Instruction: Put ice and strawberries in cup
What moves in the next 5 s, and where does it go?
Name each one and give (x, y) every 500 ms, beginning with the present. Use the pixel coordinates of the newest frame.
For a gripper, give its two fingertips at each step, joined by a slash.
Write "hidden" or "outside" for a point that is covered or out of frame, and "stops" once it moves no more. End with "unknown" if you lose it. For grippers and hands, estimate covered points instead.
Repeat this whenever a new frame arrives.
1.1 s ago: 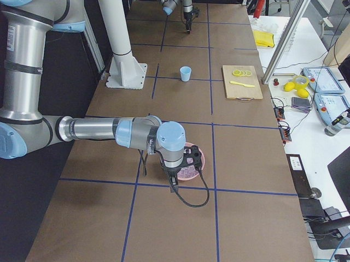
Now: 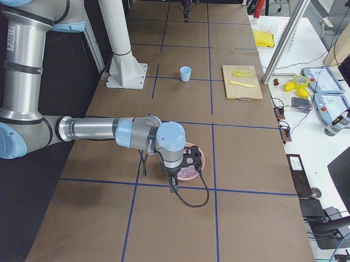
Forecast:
small red strawberry: (186, 21) (184, 29) (183, 39) (184, 54) (186, 69) hidden hidden hidden hidden hidden hidden
robot's left gripper: (187, 21)/(186, 23) (185, 21)/(185, 23) (183, 40)/(184, 43) (187, 58)/(188, 61) (186, 64)/(187, 67) (184, 60)/(187, 68) (186, 47)/(185, 54) (194, 20)/(190, 26) (201, 2)/(196, 7) outside/(194, 0) outside/(191, 0)

